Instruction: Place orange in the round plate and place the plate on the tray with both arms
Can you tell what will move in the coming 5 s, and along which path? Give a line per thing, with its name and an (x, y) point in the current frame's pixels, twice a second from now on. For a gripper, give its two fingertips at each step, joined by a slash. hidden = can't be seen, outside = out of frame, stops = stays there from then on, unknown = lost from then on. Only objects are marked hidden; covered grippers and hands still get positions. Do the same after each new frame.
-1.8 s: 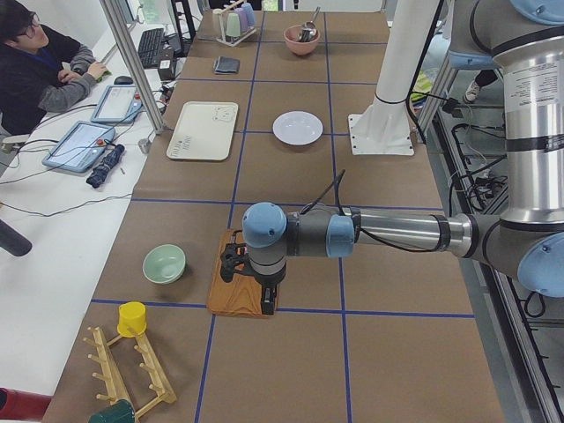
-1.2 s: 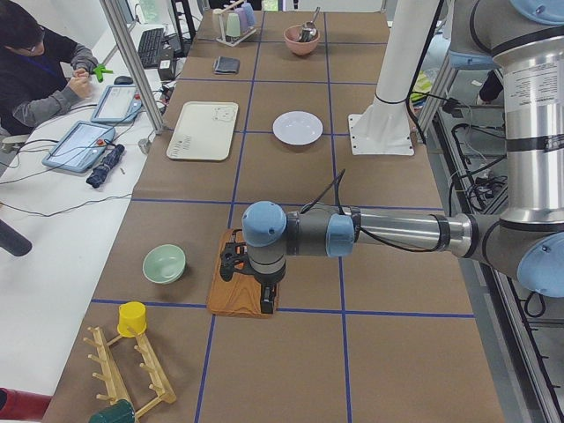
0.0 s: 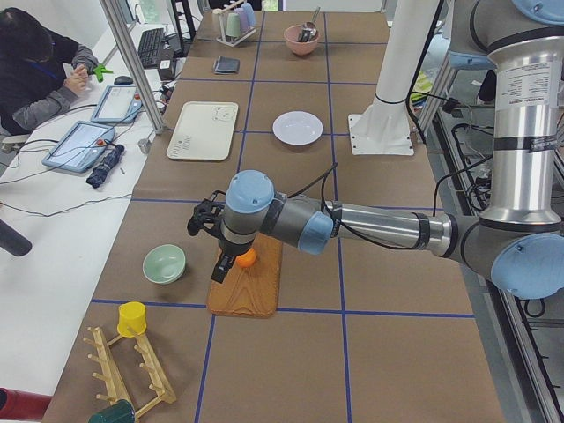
orange: (245, 256) (245, 256) (245, 256) (245, 256) (245, 256) (245, 256) (244, 251) (242, 242) (241, 231) (255, 194) (268, 158)
robot's left gripper: (220, 278)/(235, 249) (209, 269)/(227, 242) (218, 255)/(231, 229) (236, 254)/(245, 230) (239, 265)/(247, 242) (238, 265)/(245, 243) (240, 268)/(248, 246) (242, 266)/(249, 248) (237, 243)/(244, 225) (234, 189)/(239, 173) (264, 142)/(264, 128)
robot's right gripper: outside outside (268, 10)/(268, 3) (272, 34)/(274, 26) (274, 41)/(276, 32) (274, 41)/(275, 33) (274, 43)/(275, 34) (274, 43)/(275, 35) (274, 45)/(275, 36) (277, 55)/(274, 49) (278, 66)/(280, 63)

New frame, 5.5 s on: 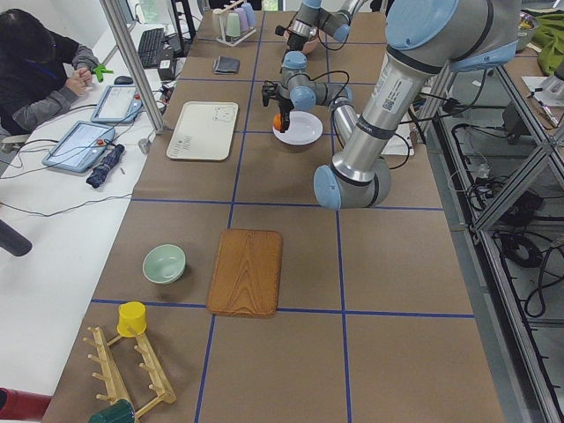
orange: (281, 123) (287, 125) (291, 127) stops
robot's left gripper: (285, 133)/(284, 121) (291, 132)/(290, 121) (292, 137)/(291, 126) (292, 128)/(291, 113) (265, 136)/(269, 121) (209, 179)/(223, 164) (161, 275)/(186, 249) (178, 331)/(196, 296) (218, 338)/(228, 301) (240, 326)/(247, 290) (241, 326)/(247, 290)
robot's right gripper: (283, 78)/(288, 78) (295, 86)/(299, 88) (301, 90)/(305, 93) (302, 90)/(306, 93) (305, 95)/(310, 98) (306, 97)/(314, 101) (307, 104)/(315, 108) (313, 108)/(321, 112) (313, 109)/(321, 113) (310, 109)/(318, 113) (303, 115)/(311, 119)

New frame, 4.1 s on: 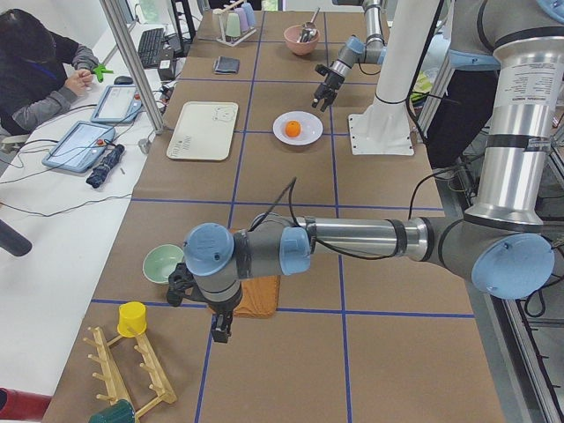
orange: (293, 129) (291, 130) (290, 130) (289, 131) (287, 131) (285, 131) (283, 130) (280, 128) (272, 120) (249, 112) (225, 108)
white round plate: (298, 128) (297, 129) (296, 130) (294, 130) (292, 130) (291, 130) (290, 130) (287, 126) (280, 117) (257, 110) (231, 108)
robot's left gripper: (229, 332)/(236, 296) (241, 326)/(247, 290) stops
robot's right gripper: (313, 109)/(320, 112) (309, 110)/(317, 114) (302, 116)/(310, 120) (299, 119)/(306, 123) (299, 121)/(305, 124) (300, 123)/(302, 124) (299, 118)/(300, 119) (295, 112)/(296, 113) (292, 106)/(292, 107) (272, 96)/(273, 97) (238, 99)/(239, 100)

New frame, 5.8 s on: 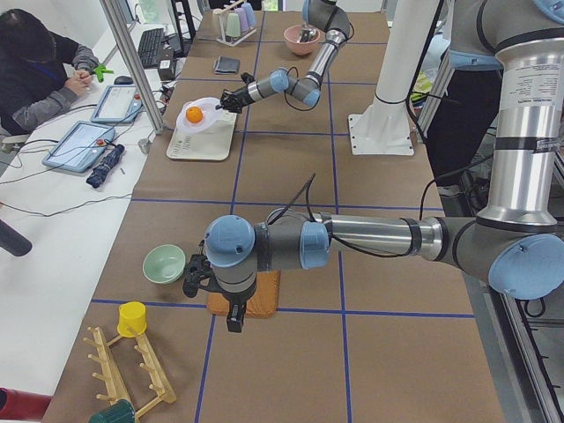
white round plate: (200, 115) (198, 121) (199, 124) stops
robot's left gripper: (239, 323)/(245, 287) (238, 323)/(245, 287) (238, 323)/(245, 287) (238, 323)/(245, 287) (239, 323)/(246, 288) (237, 318)/(244, 282) (235, 309)/(242, 275) stops
robot's right gripper: (215, 110)/(216, 111) (214, 115)/(215, 116) (212, 115)/(215, 117) (215, 112)/(225, 120) (223, 111)/(235, 119) (226, 110)/(239, 109) (237, 84)/(244, 77) (247, 42)/(249, 33) (266, 18)/(264, 7) (287, 3)/outside (295, 3)/outside

